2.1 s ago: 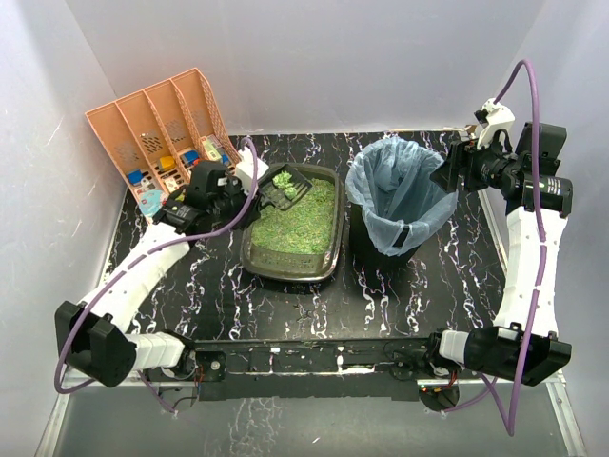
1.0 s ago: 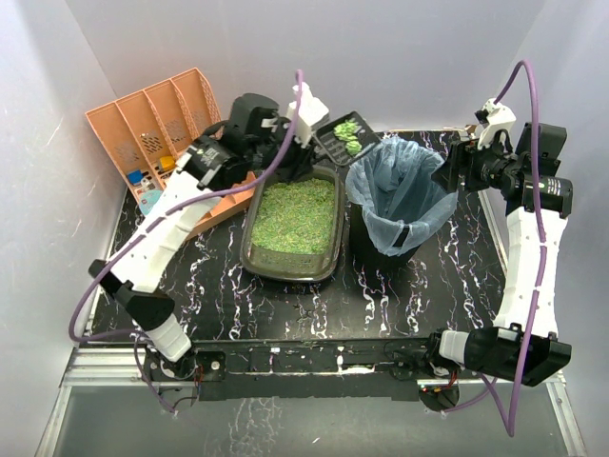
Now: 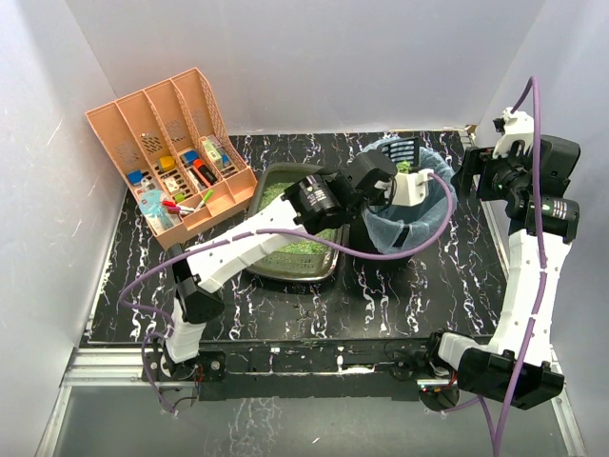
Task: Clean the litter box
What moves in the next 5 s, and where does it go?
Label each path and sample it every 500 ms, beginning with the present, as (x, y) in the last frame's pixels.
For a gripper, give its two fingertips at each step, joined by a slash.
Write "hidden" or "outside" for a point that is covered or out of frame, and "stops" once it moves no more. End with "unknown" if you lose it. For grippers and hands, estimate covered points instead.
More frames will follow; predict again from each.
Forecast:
black slotted litter scoop: (392, 164) (394, 169) (396, 170) (387, 160) (345, 159) (285, 194) (294, 217) (302, 212) (305, 207) (311, 206) (317, 207)
green litter clump: (402, 167) (405, 174) (407, 180) hidden hidden hidden hidden hidden hidden hidden hidden
robot's left gripper: (358, 169)/(359, 177) (362, 174)/(361, 181) (369, 169)/(367, 175) (358, 170)/(357, 178) (280, 148)/(284, 156) (256, 208)/(261, 213) (269, 235)/(274, 238) (281, 221)/(287, 223) (289, 221)/(294, 222) (293, 222)/(299, 223) (300, 222)/(305, 225)
robot's right gripper: (454, 178)/(486, 175) (454, 178)/(485, 175) (453, 178)/(484, 175) (450, 178)/(480, 175) (448, 174)/(478, 171) (447, 174)/(475, 171) (446, 174)/(474, 171) (444, 179)/(472, 176) stops

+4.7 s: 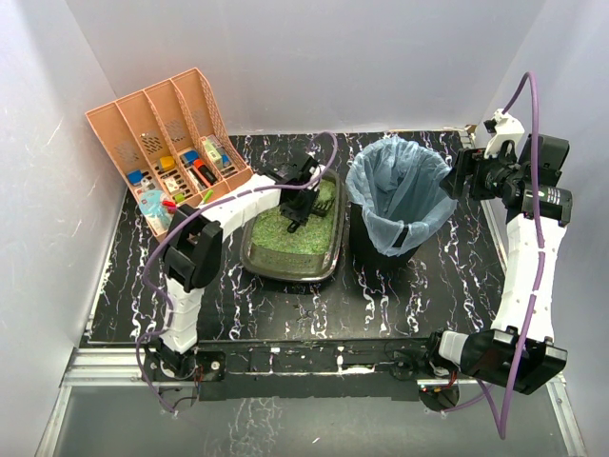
black slotted litter scoop: (317, 208) (318, 207) (301, 207) (293, 206) (291, 209) (291, 209) (290, 199) (288, 172) (306, 142) (350, 148) (386, 157)
green litter clump: hidden (324, 200) (307, 201) (300, 203) (298, 207) (299, 208) (300, 197) (300, 170) (304, 138) hidden hidden
robot's left gripper: (300, 222)/(305, 224) (299, 222)/(304, 225) (279, 227)/(284, 230) (270, 229)/(275, 233) (268, 231)/(273, 234) (269, 223)/(274, 227) (265, 222)/(270, 225) (260, 197)/(265, 202) (277, 155)/(283, 160) (333, 166)/(337, 172) (353, 163)/(355, 171)
robot's right gripper: (442, 182)/(470, 179) (441, 184)/(469, 181) (441, 184)/(468, 182) (441, 183)/(469, 180) (439, 183)/(466, 181) (439, 182)/(465, 179) (438, 181)/(464, 179) (437, 181)/(464, 178) (439, 181)/(466, 177) (450, 186)/(479, 184) (457, 187)/(487, 187)

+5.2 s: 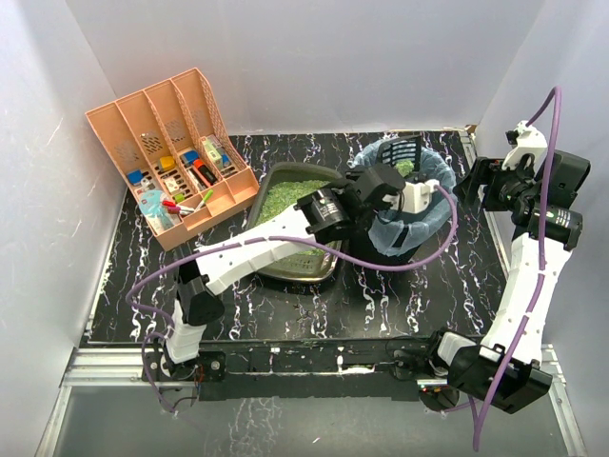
black slotted litter scoop: (393, 163) (398, 167) (402, 160) (396, 160) (339, 126) (310, 159) (290, 197) (281, 220) (278, 231) (276, 234) (279, 226)
robot's left gripper: (358, 167)/(359, 175) (368, 172)/(366, 178) (372, 161)/(370, 166) (366, 163)/(365, 170) (300, 146)/(303, 154) (248, 199)/(253, 204) (262, 228)/(267, 229) (270, 243)/(276, 242) (272, 256)/(278, 253) (270, 257)/(276, 255) (270, 250)/(276, 248)
robot's right gripper: (456, 187)/(486, 187) (456, 187)/(486, 187) (455, 187)/(485, 187) (454, 187)/(484, 187) (460, 174)/(489, 173) (456, 172)/(484, 172) (455, 175)/(483, 174) (456, 178)/(485, 177) (454, 183)/(483, 182) stops

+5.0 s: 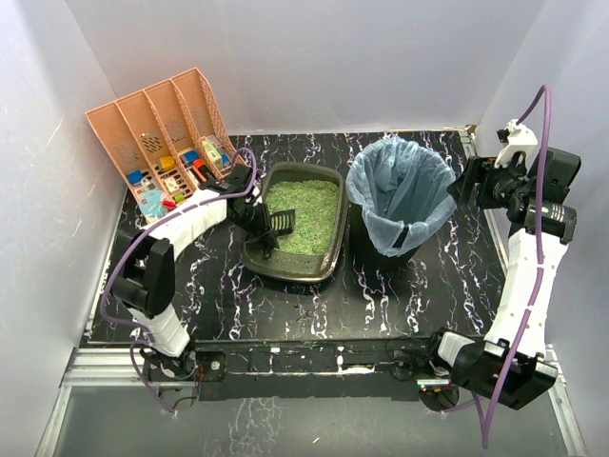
black slotted litter scoop: (279, 226) (282, 215) (283, 214) (287, 216) (289, 220) (292, 224) (285, 223) stops
robot's left gripper: (270, 250)/(276, 247) (271, 241)/(276, 239) (271, 232)/(276, 232) (267, 239)/(273, 240) (271, 243)/(276, 244) (271, 249)/(276, 250) (266, 245)/(270, 247) (268, 246)/(272, 247) (268, 243)/(272, 245) (262, 237)/(266, 239) (255, 237)/(260, 238)
robot's right gripper: (450, 187)/(479, 185) (449, 187)/(478, 185) (448, 186)/(476, 185) (447, 187)/(475, 185) (454, 171)/(482, 164) (336, 177)/(344, 157) (299, 229)/(299, 209) (297, 242)/(297, 224) (299, 247)/(299, 235) (297, 251)/(297, 238) (298, 219)/(300, 197)

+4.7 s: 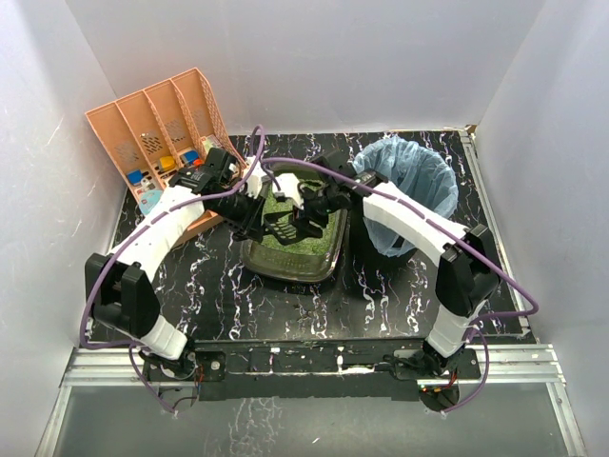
black slotted litter scoop: (281, 228) (282, 221) (283, 215) (284, 209) (287, 205) (291, 203) (288, 207) (288, 207) (288, 207) (288, 206) (290, 201)
robot's left gripper: (257, 237)/(261, 239) (259, 230)/(264, 232) (263, 220)/(268, 221) (263, 217)/(268, 218) (266, 213)/(272, 213) (272, 214)/(277, 214) (269, 221)/(274, 221) (264, 227)/(269, 229) (269, 223)/(274, 225) (270, 226)/(274, 228) (271, 221)/(276, 223)
robot's right gripper: (296, 236)/(297, 217) (311, 205)/(317, 183) (335, 187)/(343, 165) (334, 196)/(343, 175) stops

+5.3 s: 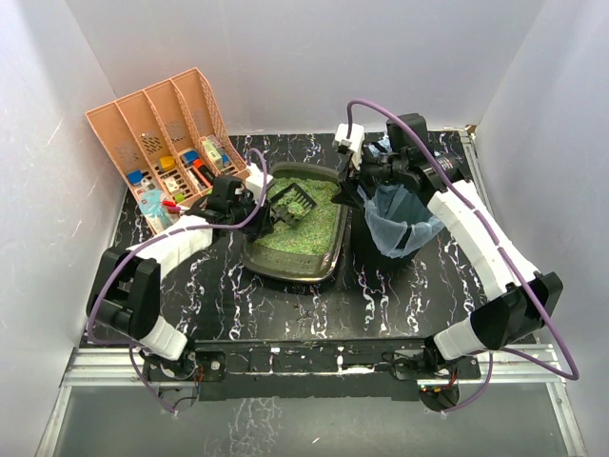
black slotted litter scoop: (287, 207) (286, 208) (288, 189) (286, 154) (331, 149) (372, 162) (395, 170) (397, 172) (393, 173) stops
green litter clump: (295, 208) (294, 208) (296, 191) (297, 155) (341, 152) hidden (412, 180) hidden hidden hidden hidden
green litter clump: (287, 198) (286, 199) (287, 179) (286, 141) (332, 137) hidden (404, 177) hidden hidden hidden hidden
robot's left gripper: (268, 227)/(272, 229) (265, 226)/(270, 229) (265, 210)/(270, 213) (263, 178)/(268, 181) (301, 168)/(306, 172) (351, 181)/(356, 187) (364, 180)/(366, 187) (366, 176)/(366, 183) (362, 166)/(361, 173) (366, 171)/(363, 177) (355, 174)/(355, 182)
robot's right gripper: (331, 198)/(339, 176) (336, 195)/(345, 173) (360, 174)/(376, 152) (379, 171)/(401, 153) (412, 174)/(437, 161) (445, 180)/(473, 173) (446, 180)/(474, 174) (448, 179)/(477, 174) (448, 177)/(477, 173) (449, 176)/(478, 172) (449, 168)/(477, 164)

